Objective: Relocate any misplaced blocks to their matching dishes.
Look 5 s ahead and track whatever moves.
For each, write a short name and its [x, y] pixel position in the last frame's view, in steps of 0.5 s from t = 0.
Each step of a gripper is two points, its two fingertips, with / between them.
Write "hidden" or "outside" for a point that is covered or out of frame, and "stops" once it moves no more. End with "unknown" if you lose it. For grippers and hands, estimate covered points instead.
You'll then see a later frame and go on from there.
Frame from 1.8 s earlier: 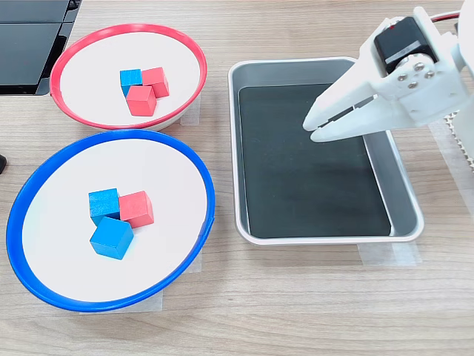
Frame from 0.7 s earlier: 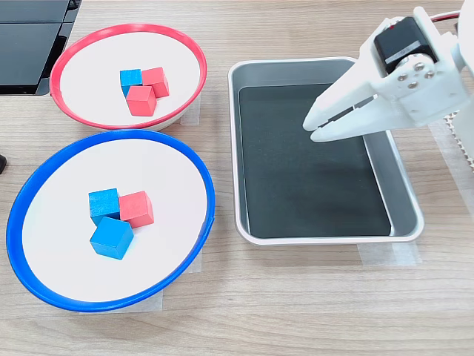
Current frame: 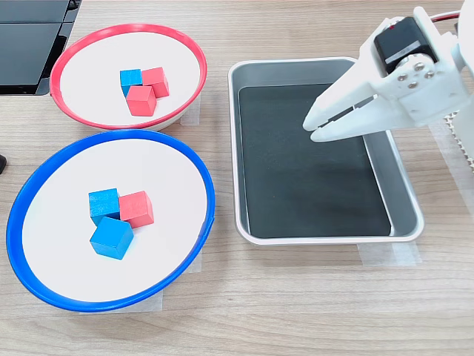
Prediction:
white robot gripper: [305, 128]/[313, 138] [305, 128]/[313, 138] [305, 128]/[313, 138] [297, 100]/[306, 108] [266, 74]/[276, 80] [194, 72]/[204, 74] [122, 117]/[130, 113] [152, 193]/[156, 183] [159, 223]/[161, 205] [151, 240]/[155, 205] [147, 245]/[151, 201]

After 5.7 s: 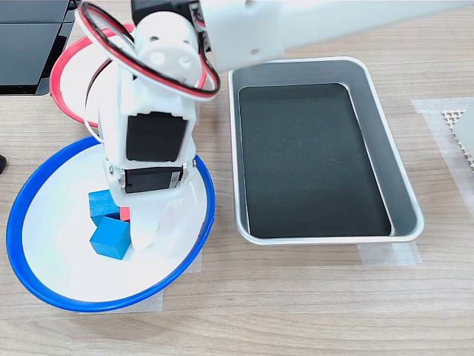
red cube: [136, 209] [135, 207] [136, 206] [139, 161] [143, 115] [147, 95] [136, 104] [127, 112] stops
white robot gripper: [141, 247]/[147, 197] [146, 225]/[141, 194] [147, 225]/[141, 195] [145, 180]/[144, 152] [143, 135]/[147, 109] [145, 115]/[150, 90] [133, 120]/[139, 96] [124, 123]/[131, 102] [123, 92]/[130, 72] [121, 60]/[129, 43] [106, 62]/[116, 44]

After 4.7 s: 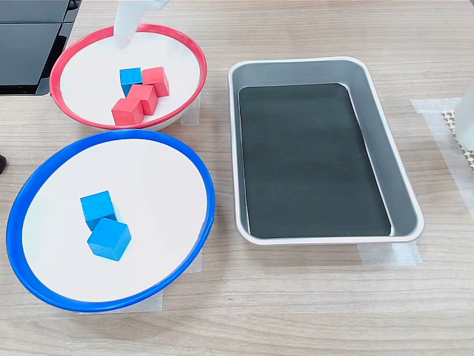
blue cube: [131, 81] [131, 81] [131, 81] [132, 81] [131, 81] [131, 81] [132, 80] [128, 69] [118, 73] [123, 131] [139, 185]
red cube: [142, 99] [142, 99] [142, 99] [142, 99] [147, 99] [153, 99] [156, 99] [156, 99] [156, 99] [156, 99] hidden
white robot gripper: [121, 47]/[129, 31] [106, 67]/[117, 48] [107, 78]/[118, 56] [123, 85]/[133, 62] [127, 92]/[134, 67] [130, 96]/[136, 71] [132, 96]/[137, 74] [123, 85]/[132, 65] [105, 88]/[121, 69] [104, 146]/[126, 125] [120, 200]/[143, 177]

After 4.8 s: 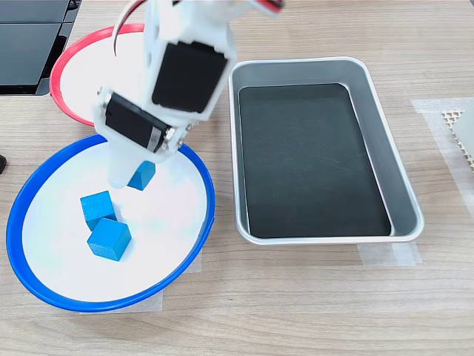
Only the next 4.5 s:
blue cube: [136, 171] [143, 206] [143, 219] stops
blue cube: [109, 239] [105, 246] [102, 248] stops
white robot gripper: [117, 185]/[140, 165] [124, 221]/[148, 196] [123, 222]/[150, 186] [152, 133]/[171, 119] [264, 102]/[273, 108] [273, 67]/[279, 80] [292, 87]/[298, 99] [303, 104]/[310, 116] [305, 116]/[312, 127] [305, 121]/[313, 131]

